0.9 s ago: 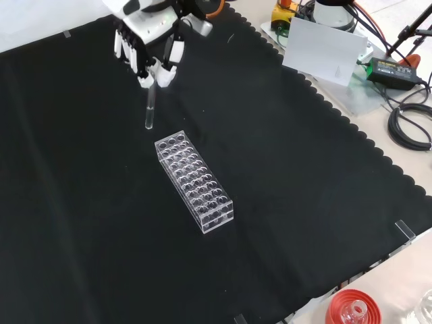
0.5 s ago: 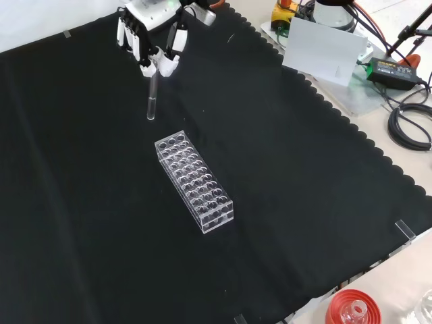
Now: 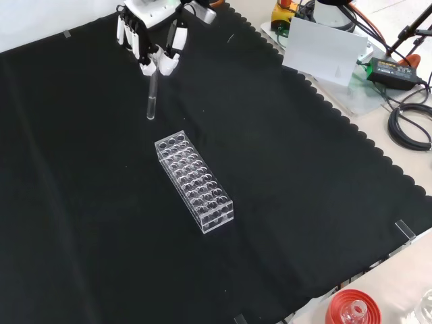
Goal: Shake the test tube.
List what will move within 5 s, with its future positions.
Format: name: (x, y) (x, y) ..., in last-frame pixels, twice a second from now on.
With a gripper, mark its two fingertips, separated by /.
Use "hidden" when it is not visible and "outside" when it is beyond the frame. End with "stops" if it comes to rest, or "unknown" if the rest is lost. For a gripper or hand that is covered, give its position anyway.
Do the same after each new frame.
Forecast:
clear glass test tube: (153, 89) (167, 101) (155, 84) (143, 68) (138, 62) (169, 97) (176, 104) (165, 96) (155, 84) (161, 94) (159, 96)
white robot gripper: (149, 74)/(163, 73) (163, 84)/(177, 82) (151, 67)/(166, 66) (139, 50)/(154, 51) (136, 45)/(151, 47) (165, 82)/(179, 80) (171, 91)/(185, 88) (161, 83)/(174, 81) (151, 71)/(163, 70) (157, 81)/(170, 79) (155, 84)/(168, 82)

